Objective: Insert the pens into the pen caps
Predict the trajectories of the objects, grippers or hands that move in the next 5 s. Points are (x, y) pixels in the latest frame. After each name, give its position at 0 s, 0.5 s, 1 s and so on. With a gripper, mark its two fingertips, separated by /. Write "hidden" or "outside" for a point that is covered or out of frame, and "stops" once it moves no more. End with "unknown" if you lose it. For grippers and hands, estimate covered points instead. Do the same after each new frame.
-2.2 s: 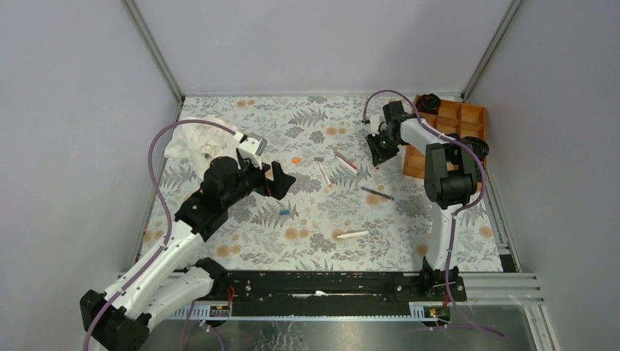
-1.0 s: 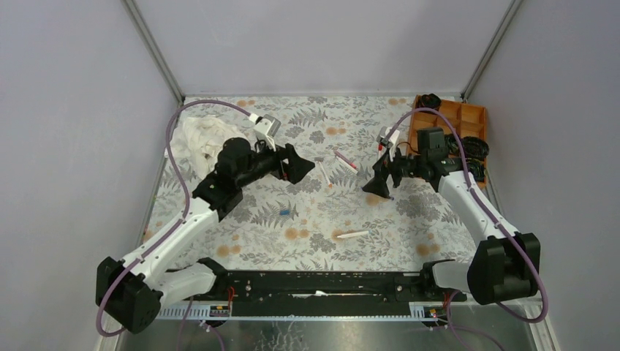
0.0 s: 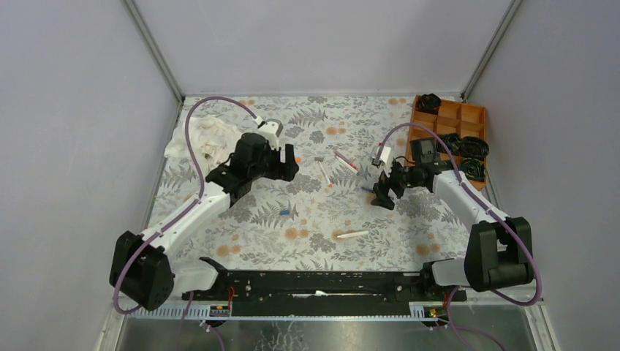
dark purple pen: (378, 194) (378, 194) (378, 194) (378, 193) (377, 191) (367, 190) (354, 188) (352, 185) stops
robot's left gripper: (277, 162)/(298, 167) (281, 164)/(297, 160) (280, 169)/(291, 164) (285, 167)/(296, 163) (296, 178)/(303, 174) (329, 182)/(335, 180) (340, 174)/(346, 174) (348, 170)/(348, 170) (349, 166)/(349, 166) stops
robot's right gripper: (371, 203)/(378, 181) (376, 196)/(384, 183) (374, 202)/(381, 191) (377, 194)/(379, 191) (375, 193)/(375, 193) (358, 187)/(358, 187) (348, 183)/(348, 183) stops

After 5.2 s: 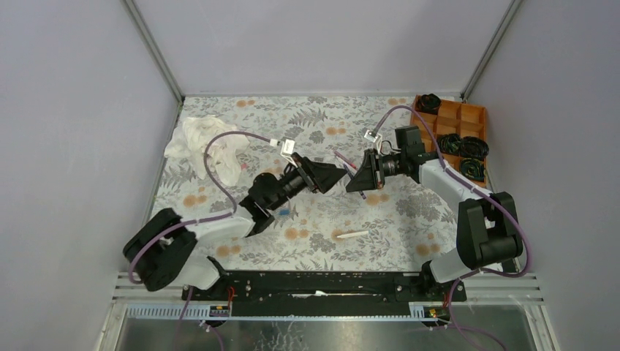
dark purple pen: (356, 182) (358, 179) (362, 176) (363, 175) (363, 175) (363, 175) (366, 173) (371, 171) stops
robot's left gripper: (335, 164)/(345, 167) (284, 150)/(294, 147) (277, 160)/(286, 157) (275, 167)/(282, 165) (277, 166)/(279, 166) (291, 187)/(292, 188) (300, 193)/(302, 197) (298, 171)/(306, 179) (305, 207)/(305, 207) (311, 202)/(311, 202) (298, 197)/(298, 197)
robot's right gripper: (346, 189)/(346, 189) (351, 184)/(351, 183) (354, 181)/(354, 181) (354, 181)/(354, 181) (355, 181)/(355, 181) (355, 181)/(355, 181) (360, 177)/(360, 177) (363, 175)/(363, 175) stops

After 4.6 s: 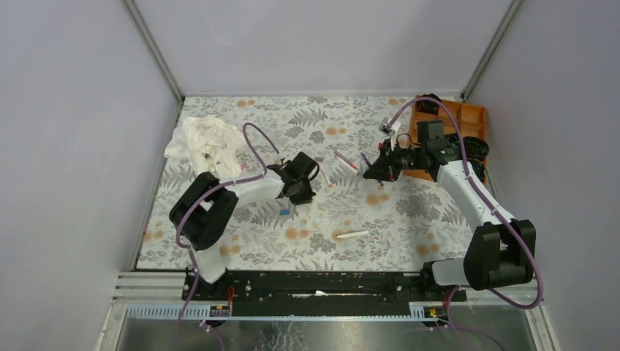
robot's left gripper: (309, 200)/(309, 200) (295, 196)/(295, 196) (289, 190)/(289, 190) (292, 198)/(292, 198) (301, 195)/(301, 195) (287, 179)/(287, 179) (292, 189)/(292, 189) (297, 186)/(301, 182) (299, 183)/(303, 179) (292, 181)/(297, 178) (283, 175)/(289, 173)

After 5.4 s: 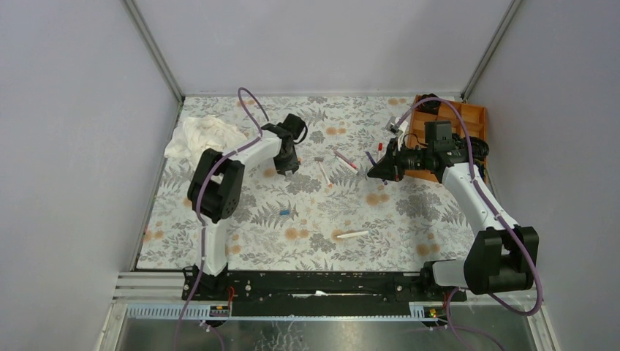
dark purple pen: (377, 168) (377, 168) (377, 168) (366, 177) (353, 189) (347, 185) stops
robot's left gripper: (285, 173)/(290, 171) (288, 175)/(292, 175) (288, 177)/(289, 176) (299, 171)/(301, 170) (316, 165)/(317, 164) (326, 149)/(327, 149) (334, 148)/(335, 147) stops
robot's right gripper: (368, 173)/(369, 173) (368, 173)/(369, 173) (368, 173)/(369, 173) (365, 182)/(365, 181) (344, 194)/(344, 194) (337, 190)/(337, 190) stops

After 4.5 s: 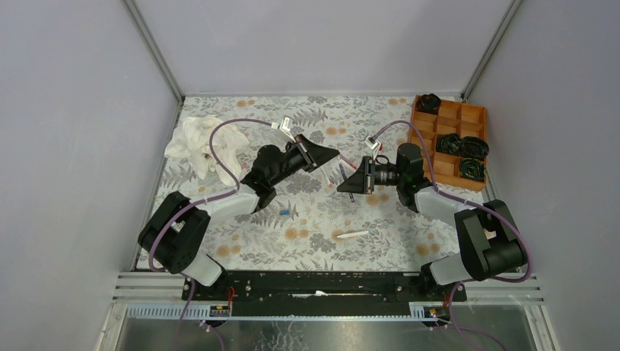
robot's left gripper: (337, 150)/(338, 150) (337, 150)/(338, 150) (337, 149)/(338, 149) (337, 149)/(337, 149) (336, 151)/(337, 150) (336, 151)/(337, 150) (336, 152)/(337, 151) (340, 155)/(340, 155) (343, 157)/(343, 157) (345, 161)/(347, 161) (343, 162)/(348, 164)

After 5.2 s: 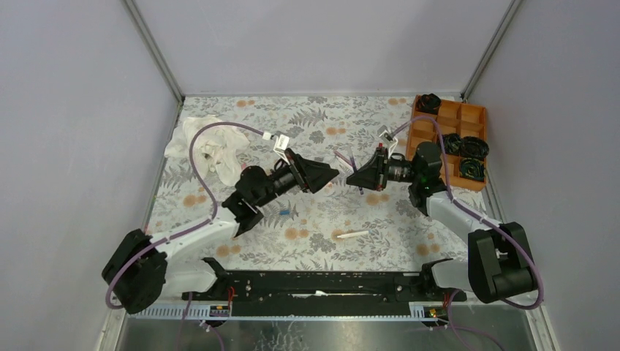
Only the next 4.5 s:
dark purple pen: (357, 175) (361, 178) (362, 179) (361, 173) (361, 171) (361, 171) (361, 172) (363, 174) (365, 180) (367, 185)
robot's left gripper: (331, 165)/(339, 170) (336, 155)/(347, 172) (351, 159)/(357, 173) (334, 151)/(345, 156) (347, 147)/(361, 144) (351, 150)/(362, 147) (352, 147)/(357, 145) (358, 151)/(358, 151) (360, 158)/(360, 158) (363, 165)/(363, 165)
robot's right gripper: (346, 180)/(346, 179) (350, 185)/(350, 185) (351, 186)/(351, 185) (350, 171)/(350, 171) (351, 175)/(351, 174) (351, 175)/(351, 174) (351, 175)/(351, 174) (353, 177)/(353, 176) (354, 184)/(354, 183) (356, 189)/(356, 189)

